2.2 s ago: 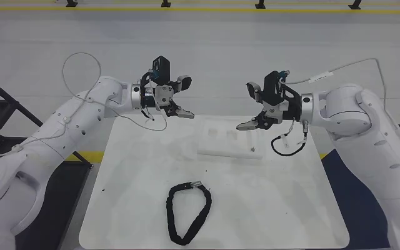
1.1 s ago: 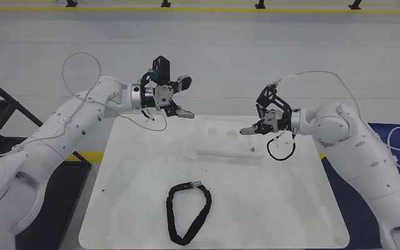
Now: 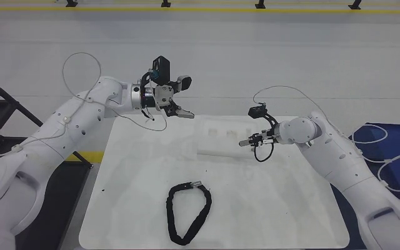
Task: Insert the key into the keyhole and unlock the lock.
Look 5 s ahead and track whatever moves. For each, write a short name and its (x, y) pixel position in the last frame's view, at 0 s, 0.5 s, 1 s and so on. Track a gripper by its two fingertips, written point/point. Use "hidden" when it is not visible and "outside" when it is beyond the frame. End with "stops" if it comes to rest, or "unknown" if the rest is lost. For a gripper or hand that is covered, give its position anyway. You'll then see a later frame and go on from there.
small silver key: (252, 149) (252, 149) (252, 149) (252, 149) (251, 147) (252, 143) (247, 142) (248, 141) (251, 140) stops
robot's left gripper: (190, 79)/(193, 117) (190, 79)/(193, 117) (190, 79)/(193, 117) (190, 79)/(193, 117) (190, 79)/(193, 117) (190, 79)/(193, 117) (190, 79)/(193, 117) (190, 79)/(193, 117) (190, 79)/(193, 117) (195, 113)/(194, 151) (196, 155)/(189, 191)
robot's right gripper: (238, 145)/(260, 137) (235, 153)/(261, 149) (239, 151)/(255, 148) (248, 150)/(250, 150) (249, 147)/(250, 147) (253, 143)/(253, 143) (242, 140)/(243, 140) (251, 139)/(251, 139) stops

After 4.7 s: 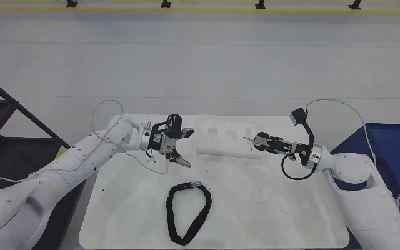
small silver key: (251, 140) (251, 140) (251, 140) (251, 140) (251, 140) (251, 140) (251, 140) (251, 142) (250, 151) (249, 159) (248, 163)
black chain lock: (189, 211) (189, 211) (189, 211) (189, 211) (189, 211) (189, 211) (190, 208) (199, 193) (213, 174) (221, 163) (223, 166)
robot's left gripper: (193, 130)/(190, 167) (197, 162)/(189, 197) (194, 163)/(189, 197) (194, 162)/(191, 195) (195, 170)/(191, 204) (197, 176)/(194, 200) (199, 181)/(199, 182) (209, 165)/(209, 166) (221, 151)/(221, 153) (227, 152)/(227, 154) (227, 153)/(227, 155)
robot's right gripper: (252, 138)/(252, 138) (252, 138)/(252, 138) (252, 138)/(252, 138) (252, 138)/(252, 138) (252, 138)/(252, 138) (252, 138)/(252, 138) (252, 138)/(252, 138) (252, 139)/(252, 139) (244, 154)/(245, 154) (249, 155)/(249, 155) (247, 158)/(247, 158)

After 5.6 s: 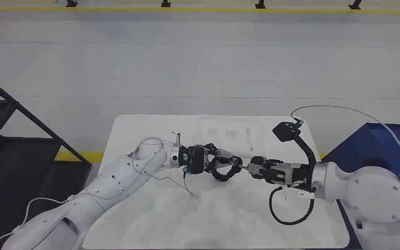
small silver key: (248, 169) (248, 166) (247, 164) (246, 167) (245, 169) (245, 169) (244, 168) (244, 168) (245, 169) (246, 162) (246, 152)
robot's right gripper: (245, 167)/(246, 167) (244, 164)/(244, 163) (245, 163)/(245, 163) (243, 169)/(243, 168) (243, 170)/(244, 170) (242, 169)/(243, 169) (242, 168)/(242, 168) (242, 166)/(242, 166) (237, 154)/(249, 153) (247, 170)/(259, 150) (248, 180)/(258, 155)

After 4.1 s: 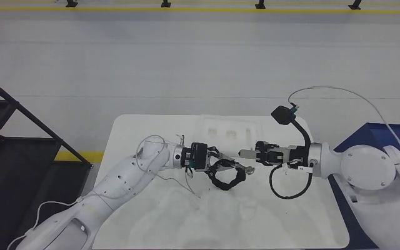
small silver key: (246, 169) (246, 160) (246, 150) (246, 147) (249, 149) (249, 152) (248, 155) (248, 157) (247, 158) stops
black chain lock: (226, 174) (225, 170) (223, 166) (223, 166) (226, 168) (227, 170) (227, 171) (227, 172) (227, 173) stops
robot's left gripper: (235, 162)/(235, 163) (226, 152)/(226, 154) (232, 148)/(232, 150) (233, 148)/(233, 149) (238, 151)/(238, 152) (240, 153)/(240, 154) (240, 155)/(240, 156) (238, 158)/(238, 159) (237, 159)/(237, 160) (238, 160)/(238, 161) (240, 162)/(239, 163)
robot's right gripper: (237, 155)/(253, 151) (248, 175)/(259, 152) (248, 177)/(260, 152) (245, 192)/(256, 146) (237, 193)/(250, 146) (236, 194)/(247, 147) (236, 192)/(247, 147) (241, 187)/(251, 142) (242, 167)/(247, 150) (242, 162)/(242, 162) (242, 160)/(242, 160)

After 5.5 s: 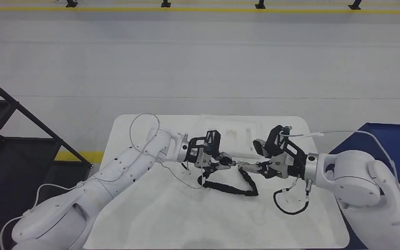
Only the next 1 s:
small silver key: (242, 163) (229, 173) (227, 176)
black chain lock: (228, 178) (222, 181) (221, 182)
robot's left gripper: (232, 163)/(232, 164) (215, 173)/(215, 174) (220, 141)/(219, 170)
robot's right gripper: (240, 172)/(251, 146) (249, 174)/(263, 140) (253, 170)/(262, 136)

